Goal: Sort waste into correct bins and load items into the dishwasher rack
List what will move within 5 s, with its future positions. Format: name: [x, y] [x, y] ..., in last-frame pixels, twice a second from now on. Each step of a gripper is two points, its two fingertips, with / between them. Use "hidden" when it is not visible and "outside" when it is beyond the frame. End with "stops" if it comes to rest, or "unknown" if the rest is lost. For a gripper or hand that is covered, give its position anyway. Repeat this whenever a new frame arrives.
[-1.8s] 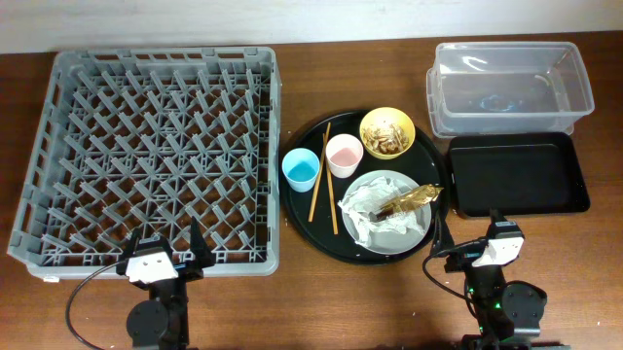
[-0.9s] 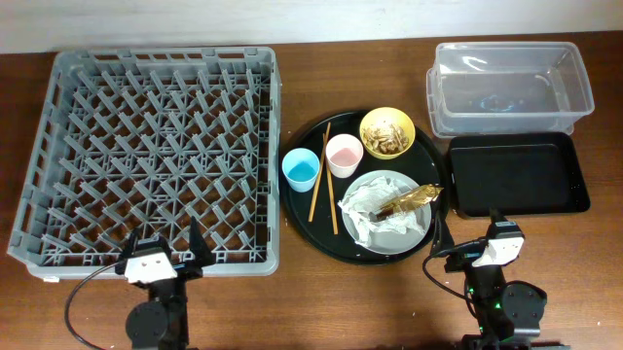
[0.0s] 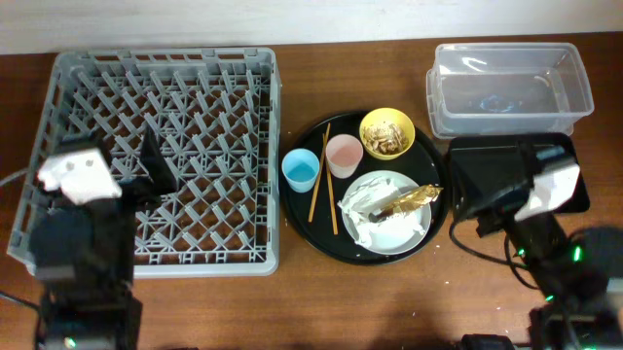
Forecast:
gold wrapper: [407, 201] [407, 201] hidden hidden [508, 103] hidden hidden [521, 101] stops
crumpled white napkin: [380, 209] [380, 209] [380, 209] [380, 209] [380, 209] [419, 148] [459, 88] [475, 95] stops
yellow bowl: [386, 133] [386, 133] [386, 133] [386, 133] [386, 133] [386, 133] [386, 133] [386, 133] [387, 134] [396, 137] [437, 149]
food scraps: [386, 138] [386, 138] hidden [386, 138] [386, 138] [386, 138] [386, 138] [386, 138] [387, 140] [398, 144] [443, 157]
robot's left gripper: [77, 146]/[147, 132] [146, 116]/[203, 112] [156, 120]/[209, 115] stops
robot's right gripper: [451, 162]/[511, 143] [387, 173]/[426, 167] [378, 208]/[402, 217] [443, 119]/[443, 119] [468, 74]/[504, 92] [361, 221]/[395, 211] [442, 94]/[442, 94] [461, 44]/[505, 56] [352, 110]/[376, 112] [366, 135]/[366, 135] [409, 124]/[410, 124]

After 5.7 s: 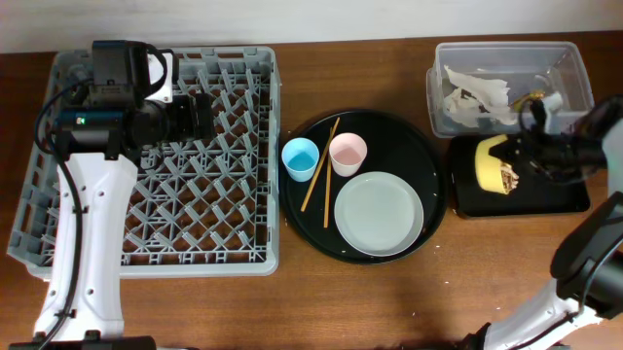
yellow bowl: [494, 164] [522, 148] [505, 152] [423, 139] [399, 144] stops
food scraps: [507, 176] [519, 185] stops
pink cup: [348, 155] [348, 155] [348, 155] [348, 155] [348, 155] [348, 155] [381, 95] [295, 92] [263, 92] [255, 106] [241, 175]
robot's left gripper: [156, 120]/[210, 115] [156, 120]/[210, 115] [156, 120]/[210, 115] [156, 120]/[210, 115] [156, 120]/[210, 115] [156, 119]/[210, 114] [211, 103]/[253, 102] [272, 102]/[269, 105] [278, 103]/[275, 105] [253, 93]/[252, 96] [215, 164]/[248, 167]
robot's right gripper: [489, 152]/[489, 152] [540, 137]/[540, 137] [526, 138]/[526, 138] [397, 133]/[398, 133] [370, 134]/[393, 135] [354, 149]/[370, 152] [397, 102]/[397, 102] [318, 85]/[318, 85] [281, 96]/[281, 96] [285, 103]/[298, 105] [362, 124]/[397, 133]

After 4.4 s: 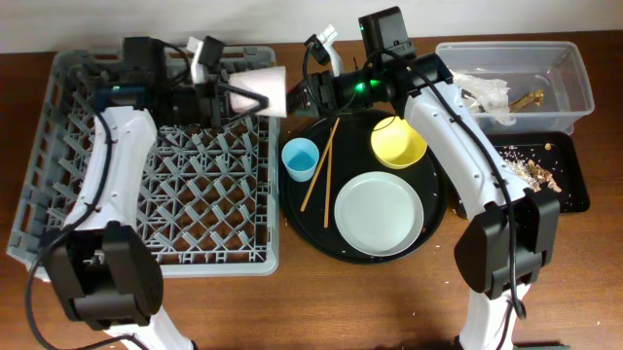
pink cup: [258, 92] [244, 161] [244, 192] [248, 209] [248, 209] [248, 209] [248, 209] [248, 209] [248, 209] [248, 209] [250, 201]
blue cup: [300, 159] [300, 159] [300, 159] [300, 159] [299, 90] [264, 101] [244, 84] [240, 112] [244, 150] [242, 162] [243, 148]
robot's left gripper: [271, 100]/[269, 102] [204, 131]/[236, 133] [229, 214]/[258, 215] [195, 142]/[243, 139] [245, 94]/[256, 99] [269, 94]/[267, 99] [271, 95]/[269, 100] [222, 136]/[252, 141] [228, 134]/[266, 140] [245, 167]/[261, 171] [250, 136]/[267, 140]
robot's right gripper: [279, 107]/[290, 108] [360, 121]/[391, 130] [363, 133]/[401, 142] [309, 159]/[322, 159] [314, 88]/[314, 88] [274, 97]/[275, 97] [269, 83]/[275, 79] [376, 103]/[414, 117] [387, 117]/[421, 127] [392, 121]/[427, 130] [393, 121]/[428, 130]

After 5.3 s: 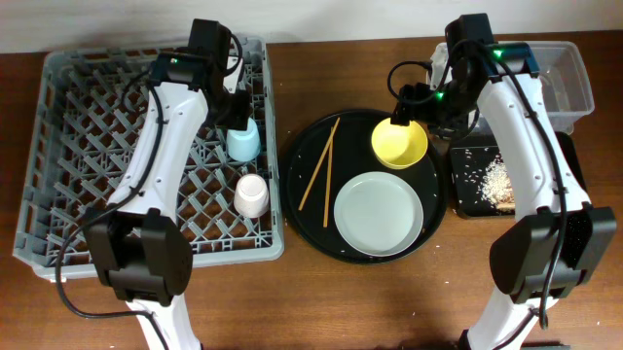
yellow bowl: [399, 142] [399, 142] [399, 142] [399, 142] [399, 142] [406, 151] [391, 139] [285, 60] [196, 52] [224, 70] [224, 69]
pink cup: [251, 195] [251, 195] [247, 202] hidden hidden hidden [244, 206] stops
robot's left gripper: [220, 119]/[243, 121] [262, 146]/[278, 145] [268, 159]/[269, 158] [248, 140]/[289, 140] [346, 110]/[381, 119] [388, 138]/[391, 139] [392, 146]/[392, 146] [221, 54]/[221, 54] [186, 51]/[186, 51] [194, 63]/[194, 63] [204, 65]/[204, 65]
robot's right gripper: [393, 121]/[428, 130] [395, 121]/[431, 130] [395, 121]/[431, 130] [391, 116]/[434, 127] [460, 106]/[507, 127] [471, 118]/[522, 137] stops

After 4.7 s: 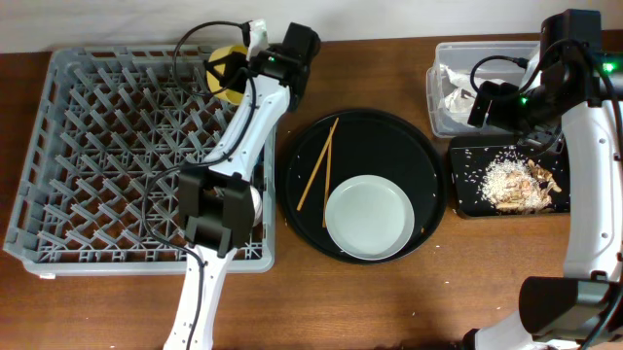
yellow bowl: [228, 74] [221, 65] [220, 69] [231, 80] hidden [240, 94] [240, 94] [240, 94] [240, 94] hidden [240, 94]
pale grey plate: [369, 217] [369, 217] [369, 217] [369, 217] [369, 217] [369, 217] hidden hidden hidden hidden [197, 84]
robot's left gripper: [209, 68]/[209, 68] [203, 60]/[203, 60] [202, 66]/[202, 66] [215, 66]/[235, 73] [275, 92]/[319, 114] [360, 164]/[381, 195] [355, 179]/[361, 188] [323, 93]/[323, 93] [140, 41]/[140, 41] [178, 73]/[210, 78] [310, 154]/[329, 161]

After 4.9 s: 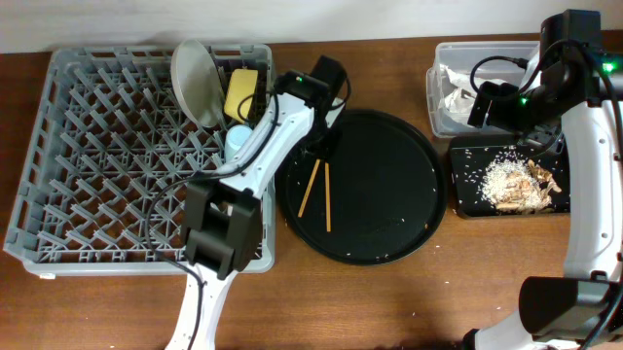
wooden chopstick: [315, 169] [312, 172] [254, 182] [209, 191] [214, 197] stops
wooden chopstick: [327, 181] [329, 183] [330, 183] [331, 183] [331, 183] [328, 184] [257, 128] [230, 171] [213, 197] stops
robot's left gripper: [309, 144]/[331, 152] [317, 163]/[318, 164] [231, 91]/[231, 91] [196, 166]/[218, 169] [322, 158]/[338, 163] [330, 184]/[331, 184] [273, 107]/[273, 107] [190, 168]/[211, 169] [147, 100]/[207, 98] stops
robot's right gripper: [471, 119]/[522, 138] [471, 119]/[522, 138] [471, 119]/[522, 138] [471, 119]/[522, 138] [471, 119]/[522, 138] [471, 119]/[522, 138] [471, 119]/[522, 138] [471, 119]/[522, 138] [471, 119]/[522, 138] [452, 133]/[517, 126] [428, 206]/[480, 197]

